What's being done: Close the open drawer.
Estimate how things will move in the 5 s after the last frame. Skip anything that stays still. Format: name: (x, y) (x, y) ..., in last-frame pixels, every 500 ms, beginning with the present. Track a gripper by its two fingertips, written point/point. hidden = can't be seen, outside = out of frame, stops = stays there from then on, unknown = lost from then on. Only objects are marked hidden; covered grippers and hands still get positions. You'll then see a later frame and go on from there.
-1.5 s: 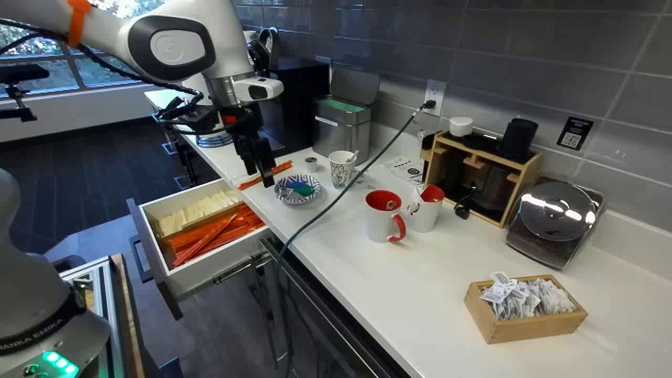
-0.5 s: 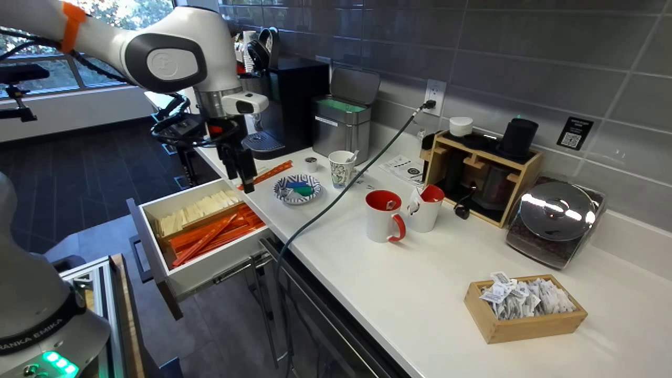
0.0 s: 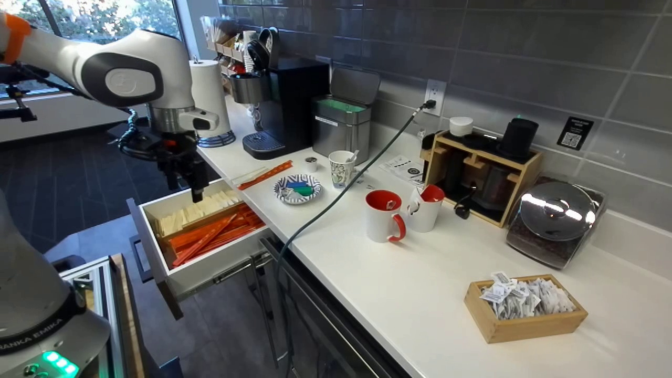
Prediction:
gripper: (199, 202)/(177, 191) (178, 192)/(151, 183) (176, 182)/(144, 178) (154, 166)/(118, 169) (140, 181)/(104, 190) (143, 191)/(108, 200) (150, 196)/(116, 206) (150, 214)/(116, 222) (147, 217)/(114, 226) (157, 213)/(126, 223) (171, 212)/(142, 224)

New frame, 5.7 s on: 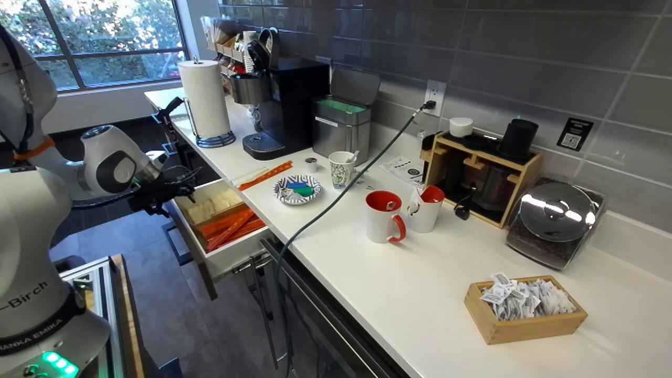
white drawer with dark front: (228, 228) (236, 225) (244, 222) (250, 219) stops
gripper: (192, 202)/(168, 215) (198, 192)/(176, 205) (207, 186)/(188, 198) (210, 187)/(190, 195) (203, 194)/(178, 197) (196, 208)/(169, 207) (196, 208)/(169, 207) (193, 221)/(171, 213) (192, 223)/(177, 210) (195, 221)/(182, 208) (194, 223)/(186, 210)

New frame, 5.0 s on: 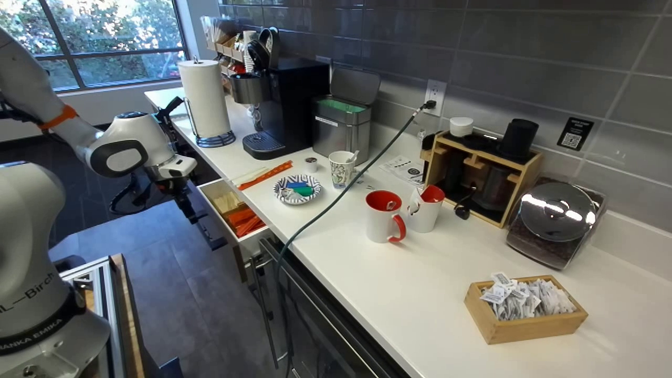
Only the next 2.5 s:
white drawer with dark front: (250, 219) (255, 217) (264, 213) (273, 210) stops
gripper: (194, 223)/(186, 210) (204, 216)/(198, 202) (218, 211)/(211, 198) (237, 213)/(231, 200) (223, 209)/(214, 195) (198, 193)/(184, 179)

